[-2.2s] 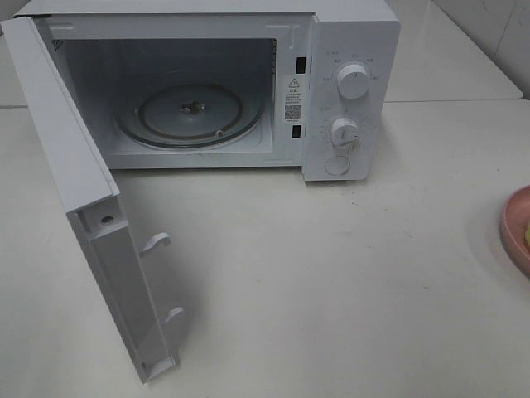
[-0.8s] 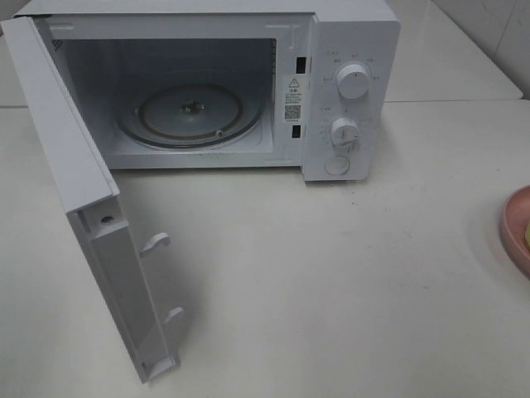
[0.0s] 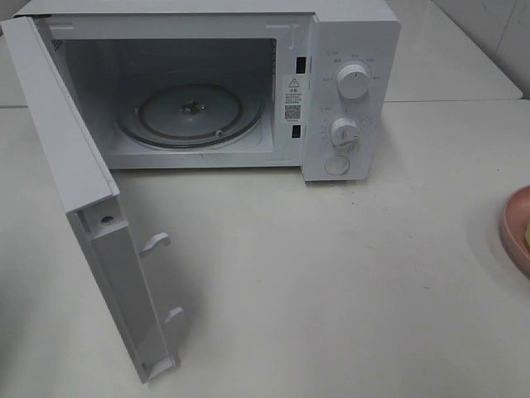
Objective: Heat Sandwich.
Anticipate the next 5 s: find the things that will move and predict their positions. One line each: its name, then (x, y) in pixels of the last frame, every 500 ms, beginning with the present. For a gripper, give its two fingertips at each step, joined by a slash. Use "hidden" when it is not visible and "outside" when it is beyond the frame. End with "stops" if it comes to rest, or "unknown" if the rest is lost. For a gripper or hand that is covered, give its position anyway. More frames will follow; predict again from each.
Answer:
white microwave door: (85, 189) (85, 189) (85, 189) (85, 189) (123, 170) (160, 133) (165, 118) (170, 103) stops
black robot gripper: outside outside outside (29, 136)/(40, 196) (79, 143)/(99, 197) (140, 114)/(171, 162) (198, 100)/(232, 141) (255, 85)/(292, 121) (271, 89)/(308, 122) (275, 90)/(312, 123) (254, 97)/(292, 129)

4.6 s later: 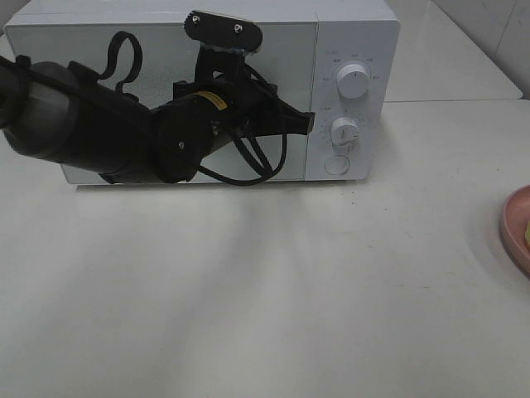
black robot gripper: (275, 90)/(312, 123) (249, 99)/(287, 130) (267, 173)/(279, 197) (240, 216)/(248, 246) (104, 174)/(122, 216) outside outside outside outside outside outside

